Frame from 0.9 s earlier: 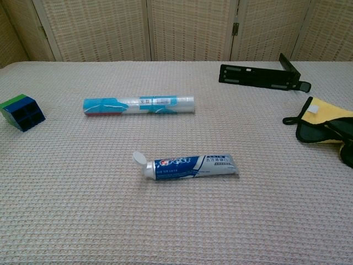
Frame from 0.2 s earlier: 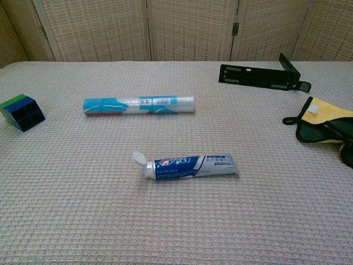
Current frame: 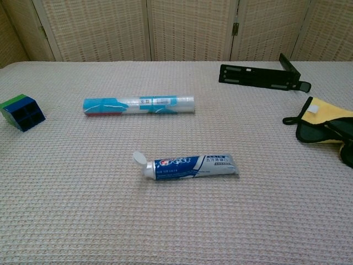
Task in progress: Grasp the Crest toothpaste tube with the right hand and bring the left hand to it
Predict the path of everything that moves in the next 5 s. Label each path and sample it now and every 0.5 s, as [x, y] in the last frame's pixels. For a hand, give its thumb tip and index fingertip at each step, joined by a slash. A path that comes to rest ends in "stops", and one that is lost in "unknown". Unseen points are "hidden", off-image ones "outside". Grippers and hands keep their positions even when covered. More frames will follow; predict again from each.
Crest toothpaste tube: [188, 167] [188, 167] [188, 167] [186, 167] [183, 166] [177, 155] [180, 129] [175, 123] [166, 120] [156, 109] [157, 116]
left robot hand: outside outside outside outside outside outside [15, 114]/[48, 78] [65, 127]/[106, 111] [69, 133]/[107, 119] [61, 127]/[93, 118] [50, 103]/[73, 38]
right robot hand: outside [281, 146]/[243, 96] [211, 167]/[183, 139] [202, 173]/[183, 156] [197, 173]/[181, 156] [190, 161]/[178, 145] [195, 134]/[178, 119] [189, 127]/[172, 113] [180, 126]/[164, 111] [168, 115]/[154, 98] [171, 125]/[159, 105]

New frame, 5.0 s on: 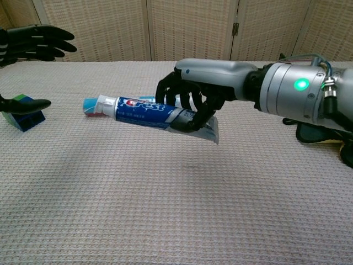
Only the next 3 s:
Crest toothpaste tube: [157, 116] [118, 121] [94, 118] [79, 117] [82, 120] [158, 144] [179, 157]
left robot hand: [50, 103]/[73, 38] [8, 47]/[76, 10] [9, 12]/[84, 1] [44, 0]/[97, 0] [52, 0]/[101, 0] [47, 14]/[75, 13] [25, 47]/[49, 31]
right robot hand: [171, 125]/[159, 105] [133, 134]/[125, 110] [109, 135]/[105, 110] [91, 135]/[89, 109] [92, 136]/[90, 110] [166, 152]/[156, 132] [194, 147]/[167, 116]

